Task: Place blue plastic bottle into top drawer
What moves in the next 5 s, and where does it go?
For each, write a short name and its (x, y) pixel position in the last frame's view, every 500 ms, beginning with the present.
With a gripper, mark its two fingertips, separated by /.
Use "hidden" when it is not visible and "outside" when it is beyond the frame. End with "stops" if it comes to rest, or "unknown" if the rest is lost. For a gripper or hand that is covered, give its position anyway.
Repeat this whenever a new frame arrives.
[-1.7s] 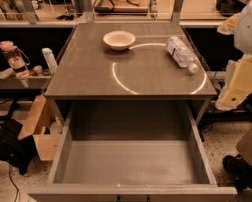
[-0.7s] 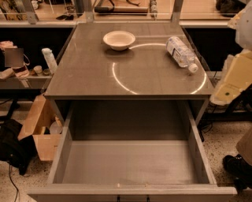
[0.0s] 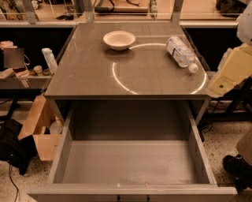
robot gripper with yellow fingers: (211, 94)/(213, 84) (205, 85)/(207, 76) (196, 75)/(199, 68) (187, 67)/(191, 62) (180, 63)/(185, 58) (175, 60)/(181, 55) (174, 58)/(180, 53) (173, 54)/(180, 49) (176, 51)/(184, 46) (181, 50)/(188, 46) (183, 53)/(190, 47)

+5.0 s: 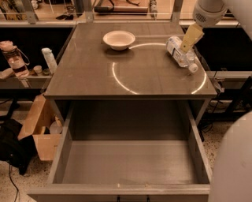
robot gripper with yellow fingers: (183, 53)/(190, 47) (178, 57)/(187, 48) (174, 58)/(186, 46) (171, 57)/(186, 44) (167, 56)/(185, 42) (165, 58)/(184, 42) (164, 60)/(183, 43) (162, 63)/(183, 45) (160, 65)/(182, 46) (161, 65)/(181, 48) (165, 63)/(176, 50)

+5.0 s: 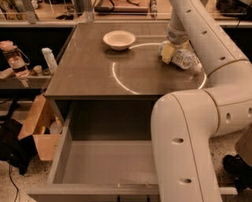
clear plastic bottle with blue label: (179, 56) (180, 56) (180, 56) (181, 53) (185, 48) (192, 42) (196, 46) (201, 56) (206, 67) (208, 75) (208, 78)
robot gripper with yellow fingers: (165, 63)/(176, 50) (167, 62)/(176, 50) (168, 62)/(176, 50) (168, 59)/(177, 47) (173, 56)/(180, 43) (180, 53)/(184, 39) (185, 59)/(186, 41) (192, 70)/(189, 48) (198, 82)/(193, 59) (199, 91)/(195, 66) (199, 94)/(194, 69)

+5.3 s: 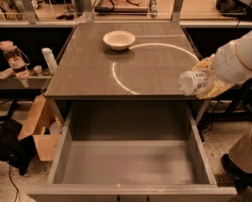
clear plastic bottle with blue label: (207, 81) (201, 98) (188, 119) (187, 121) (188, 123) (180, 126) (169, 126) (162, 133) (159, 141) (158, 146) (158, 149)
robot gripper with yellow fingers: (198, 97)/(193, 72) (195, 116)/(184, 90) (187, 138)/(169, 112) (186, 141)/(168, 114) (187, 142)/(169, 116) (180, 143)/(164, 118) (167, 142)/(154, 119) (161, 148)/(149, 127) (159, 155)/(147, 135) (158, 160)/(147, 140) (158, 164)/(147, 143)

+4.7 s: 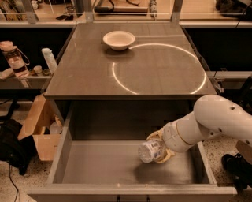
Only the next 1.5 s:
clear plastic bottle with blue label: (158, 148) (159, 150) (159, 152) (159, 154)
robot gripper with yellow fingers: (158, 162)/(147, 142) (158, 164)/(147, 144) (158, 167)/(148, 146) (159, 168)/(148, 148)

